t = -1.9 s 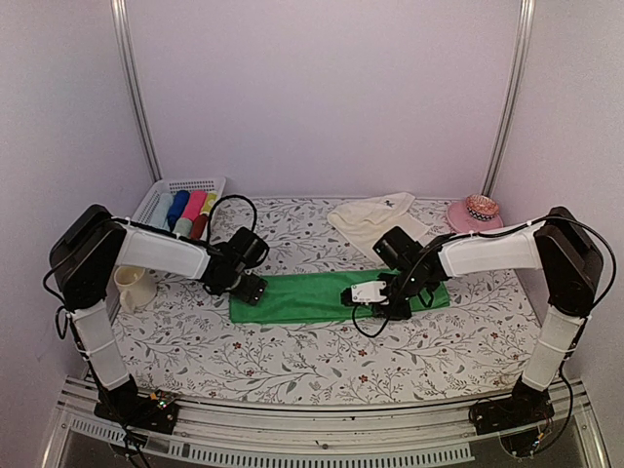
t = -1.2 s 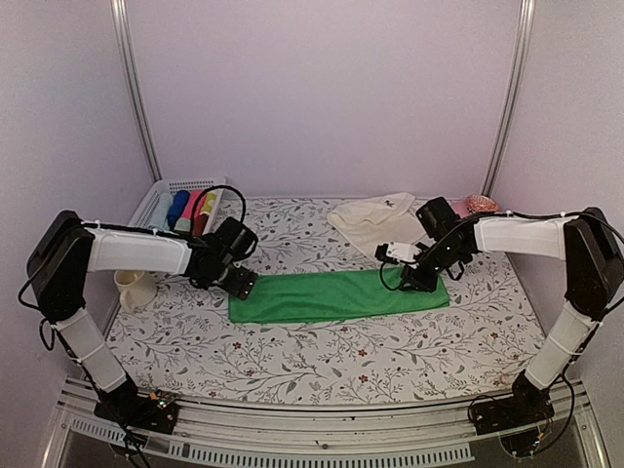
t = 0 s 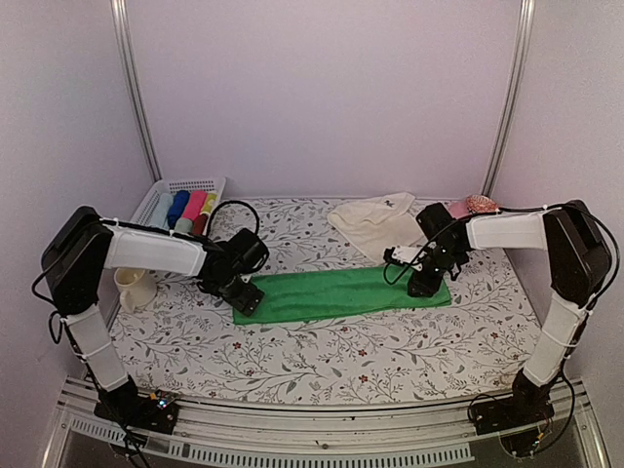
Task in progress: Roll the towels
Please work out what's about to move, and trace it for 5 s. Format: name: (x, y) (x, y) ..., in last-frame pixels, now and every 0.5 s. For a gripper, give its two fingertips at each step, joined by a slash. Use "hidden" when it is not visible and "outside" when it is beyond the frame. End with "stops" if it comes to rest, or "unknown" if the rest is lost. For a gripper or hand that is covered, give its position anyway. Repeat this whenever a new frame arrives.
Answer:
green towel: (340, 293) (340, 293) (341, 293) (342, 293) (342, 292) (342, 292) (342, 292) (342, 292) (345, 291) (359, 290) (366, 288)
robot's left gripper: (223, 285)/(252, 306) (240, 286)/(264, 304) (266, 296)/(284, 311) (269, 298)/(291, 316) (265, 279)/(294, 303) (240, 285)/(269, 308) (234, 281)/(263, 302) (230, 282)/(260, 304) (229, 282)/(259, 304) (225, 279)/(256, 301) (227, 277)/(259, 298)
robot's right gripper: (411, 294)/(417, 277) (410, 260)/(411, 258) (414, 266)/(415, 266) (418, 262)/(425, 254) (447, 263)/(456, 257) (446, 295)/(451, 291) (452, 299)/(460, 293) (436, 277)/(451, 271) (434, 286)/(448, 281) (443, 281)/(444, 281) (473, 249)/(474, 249)

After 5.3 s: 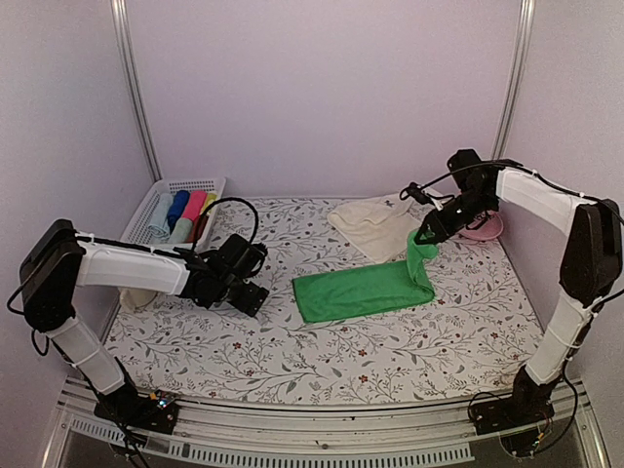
green towel: (370, 287) (356, 290) (352, 291) stops
robot's left gripper: (229, 277)/(260, 298) (229, 277)/(260, 298) (227, 278)/(259, 299) (227, 278)/(259, 299) (227, 278)/(259, 299) (249, 258)/(281, 274) (291, 266)/(302, 271) (286, 272)/(301, 281) (274, 256)/(303, 273) (293, 262)/(313, 276) (290, 284)/(311, 299)
robot's right gripper: (418, 242)/(419, 242) (358, 256)/(358, 256) (339, 275)/(339, 275) (329, 287)/(331, 285) (318, 293)/(322, 287) (353, 273)/(359, 267) (394, 300)/(396, 298) (397, 301)/(400, 299) (395, 278)/(400, 273) (384, 257)/(385, 256) (399, 266)/(399, 266)

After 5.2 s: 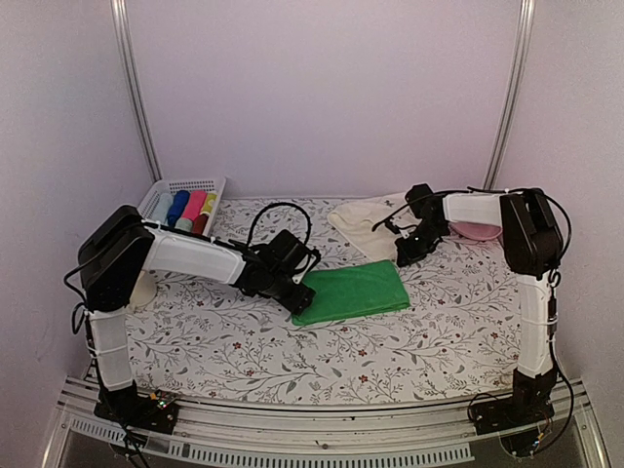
green towel: (349, 292) (349, 293) (350, 293) (349, 293) (347, 292) (325, 283) (307, 276) (306, 276) (305, 276) (304, 276) (300, 282)
robot's left gripper: (288, 288)/(310, 304) (288, 288)/(311, 304) (289, 288)/(313, 307) (282, 284)/(310, 305) (276, 282)/(303, 303) (270, 272)/(297, 295) (242, 216)/(269, 234) (316, 243)/(344, 272) (322, 293)/(345, 321) (318, 304)/(331, 319) (298, 325)/(298, 325)
robot's right gripper: (399, 264)/(400, 264) (377, 252)/(379, 251) (388, 267)/(389, 266) (386, 268)/(393, 264) (394, 249)/(407, 239) (403, 243)/(416, 230) (402, 241)/(416, 228) (400, 234)/(415, 220) (410, 226)/(425, 214) (404, 230)/(418, 218) (394, 278)/(392, 255)

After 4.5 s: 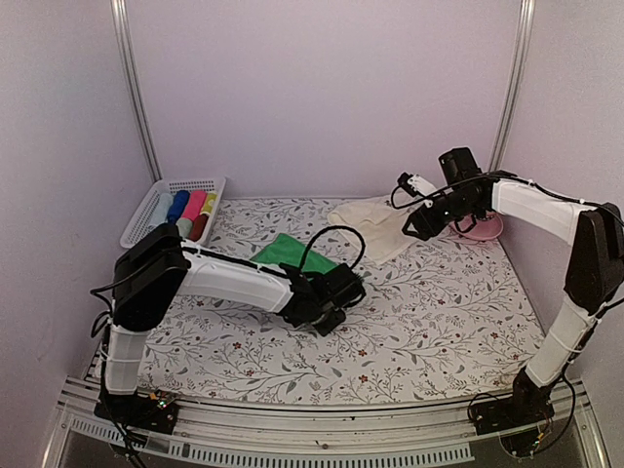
green towel: (304, 276) (299, 283) (295, 292) (294, 297) (295, 299) (295, 299) (305, 284) (313, 271) stops
robot's left gripper: (319, 305)/(330, 318) (297, 326)/(297, 326) (294, 339)/(295, 340) (277, 335)/(302, 360) (244, 296)/(277, 313) (234, 300)/(269, 315) (234, 299)/(269, 314) (254, 289)/(282, 318) (269, 289)/(280, 326) (276, 291)/(280, 319) (288, 294)/(289, 311)
robot's right gripper: (403, 231)/(417, 219) (395, 284)/(391, 261) (358, 329)/(348, 309) (342, 314)/(335, 295) (306, 245)/(308, 239) (296, 264)/(297, 261) (306, 266)/(307, 265) (324, 249)/(332, 240) (357, 265)/(357, 245) (356, 279)/(354, 259) (362, 283)/(358, 263)

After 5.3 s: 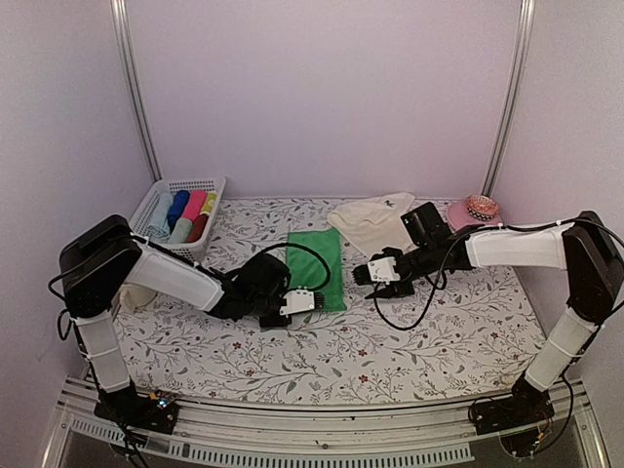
green towel: (313, 271) (313, 274) (313, 278) (313, 282) (315, 287) (317, 287) (318, 287) (318, 286) stops
robot's left gripper: (293, 306)/(293, 307) (298, 313)/(298, 313) (299, 319)/(299, 320) (298, 322)/(298, 323) (284, 316)/(287, 336) (288, 314)/(292, 337) (294, 314)/(298, 332) (297, 321)/(298, 323) (298, 316)/(298, 317) (294, 311)/(295, 313) (276, 299)/(287, 330)
robot's right gripper: (366, 297)/(360, 277) (357, 326)/(349, 306) (346, 323)/(339, 302) (343, 317)/(342, 316) (347, 320)/(347, 319) (348, 311)/(348, 310) (352, 311)/(352, 310) (352, 309)/(352, 309) (351, 307)/(351, 307) (350, 304)/(351, 303) (349, 303)/(350, 302)

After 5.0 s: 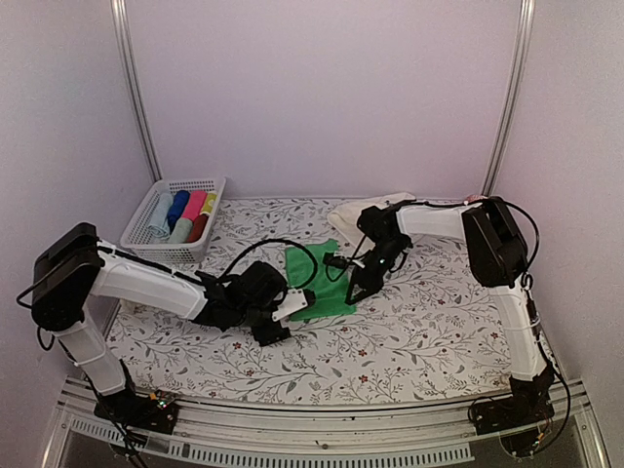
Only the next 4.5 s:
robot's left gripper: (276, 300)/(287, 332) (290, 298)/(292, 327) (302, 306)/(302, 329) (306, 304)/(306, 323) (309, 313)/(308, 317) (309, 314)/(309, 316) (308, 313)/(308, 315) (307, 318)/(307, 320) (307, 319)/(307, 320) (280, 301)/(287, 326)
robot's right gripper: (349, 303)/(350, 302) (349, 303)/(350, 302) (349, 303)/(350, 302) (349, 303)/(350, 302) (349, 304)/(350, 302) (374, 296)/(373, 282) (376, 326)/(367, 303) (346, 317)/(341, 297) (338, 306)/(338, 304) (342, 308)/(342, 307)

